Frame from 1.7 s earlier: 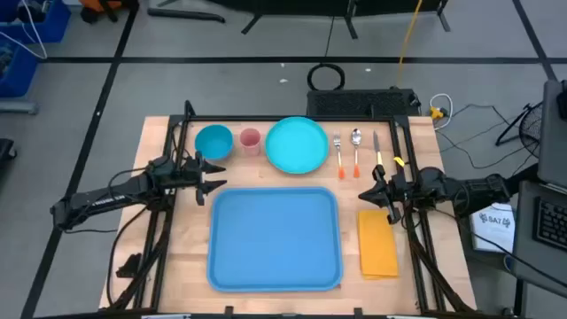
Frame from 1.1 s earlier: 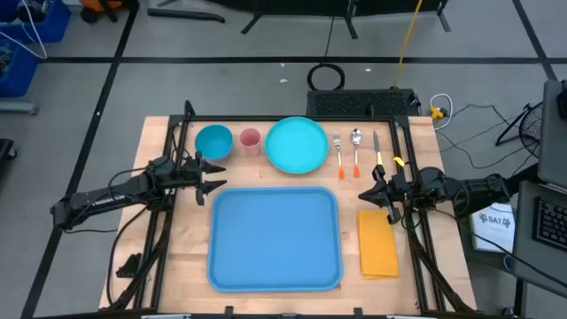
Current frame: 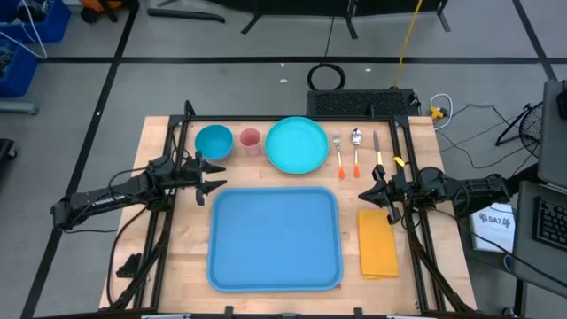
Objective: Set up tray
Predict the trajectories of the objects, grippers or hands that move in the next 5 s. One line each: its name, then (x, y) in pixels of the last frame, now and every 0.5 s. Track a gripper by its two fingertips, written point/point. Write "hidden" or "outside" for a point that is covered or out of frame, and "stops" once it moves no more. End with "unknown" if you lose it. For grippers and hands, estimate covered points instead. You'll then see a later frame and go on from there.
robot's left gripper: (227, 170)/(227, 181) (226, 170)/(227, 181) (226, 170)/(227, 181) (226, 170)/(227, 181) (226, 165)/(227, 178) (225, 164)/(227, 177) (224, 162)/(226, 173) (227, 137)/(233, 147) (233, 125)/(242, 132) (232, 124)/(241, 130) (238, 129)/(246, 135)
robot's right gripper: (358, 199)/(358, 199) (358, 199)/(358, 199) (358, 199)/(358, 199) (358, 199)/(358, 199) (358, 199)/(358, 199) (363, 194)/(363, 194) (362, 186)/(362, 186) (364, 162)/(364, 162) (372, 149)/(372, 149) stops

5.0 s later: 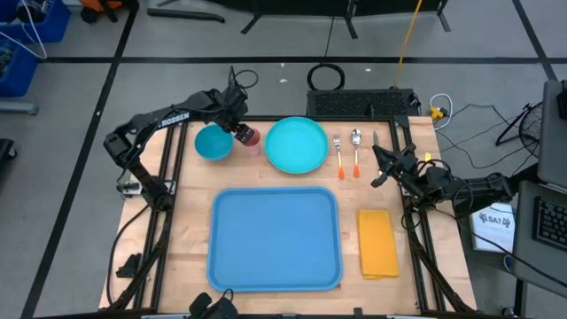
pink cup: (251, 142) (251, 142) (251, 143) (240, 172) (228, 202) stops
robot's left gripper: (238, 129)/(246, 135) (239, 134)/(247, 140) (246, 137)/(246, 137) (237, 160)/(238, 160) (220, 193)/(220, 193) (218, 198)/(218, 198) (217, 197)/(220, 200) (217, 195)/(220, 200) (226, 189)/(229, 194) (229, 155)/(232, 160) (226, 148)/(228, 153)
robot's right gripper: (371, 149)/(371, 149) (371, 149)/(371, 149) (371, 150)/(371, 150) (371, 150)/(371, 150) (371, 150)/(371, 150) (370, 151)/(370, 151) (370, 151)/(370, 151) (370, 151)/(370, 151) (370, 151)/(370, 151) (369, 152)/(369, 152) (357, 143)/(357, 143)

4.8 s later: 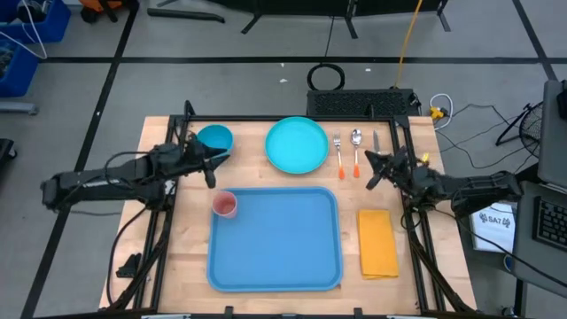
teal plate: (297, 144) (297, 144) (297, 144) (297, 144) (297, 144) (297, 144) (297, 144) (293, 146) (299, 161) (291, 171) (292, 200)
robot's right gripper: (368, 149)/(368, 149) (335, 119)/(335, 119) (324, 125)/(324, 125) (323, 128)/(326, 124) (322, 136)/(326, 131) (321, 135)/(325, 130) (323, 137)/(327, 133) (320, 142)/(323, 138) (317, 139)/(318, 139) (305, 140)/(305, 140) (295, 187)/(295, 187)

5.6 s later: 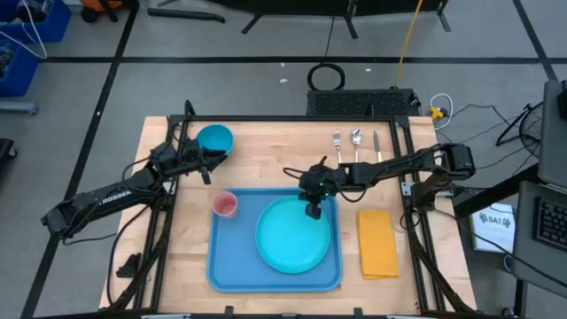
teal plate: (293, 235) (290, 239) (278, 247) (272, 248) stops
robot's left gripper: (226, 152)/(228, 156) (226, 152)/(228, 156) (226, 152)/(228, 156) (226, 152)/(228, 156) (226, 152)/(228, 156) (231, 163)/(231, 167) (244, 199)/(244, 204) (260, 228)/(260, 231) (270, 242)/(270, 242) (266, 242)/(266, 242) (264, 246)/(264, 246)
robot's right gripper: (298, 197)/(298, 197) (294, 200)/(294, 200) (279, 207)/(279, 207) (274, 211)/(274, 210) (269, 207)/(270, 202) (274, 191)/(273, 184) (327, 150)/(330, 143) stops

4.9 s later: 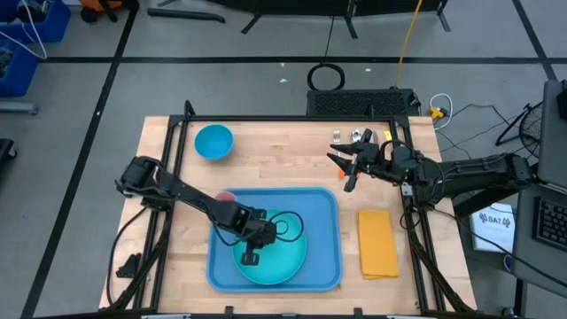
teal plate: (269, 246) (270, 249) (260, 249) (255, 247) stops
robot's left gripper: (264, 244)/(264, 244) (260, 248)/(260, 248) (250, 246)/(250, 246) (251, 247)/(251, 247) (257, 240)/(257, 242) (214, 144)/(215, 146) (189, 136)/(196, 139) (192, 132)/(203, 136) (193, 145)/(203, 148) (195, 149)/(204, 153) (202, 145)/(203, 145)

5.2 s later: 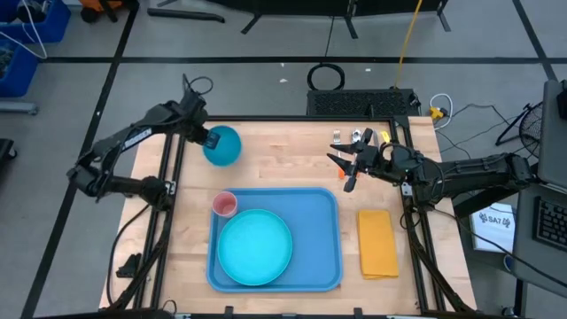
blue bowl: (221, 146) (235, 181) (246, 222) (249, 249) (249, 250) (249, 245) (253, 247) stops
robot's left gripper: (206, 140)/(207, 140) (227, 153)/(227, 153) (238, 210)/(238, 211) (239, 231)/(239, 231) (240, 229)/(240, 229) (237, 224)/(237, 225) (239, 225)/(239, 226) (244, 228)/(246, 232) (244, 179)/(247, 184) (237, 162)/(239, 166) (236, 158)/(238, 163)
robot's right gripper: (328, 153)/(331, 145) (329, 152)/(331, 145) (329, 152)/(331, 144) (329, 152)/(331, 145) (329, 152)/(331, 145) (329, 152)/(331, 145) (329, 152)/(331, 145) (328, 152)/(331, 145) (339, 152)/(341, 145) (366, 170)/(369, 166) (379, 192)/(382, 189)

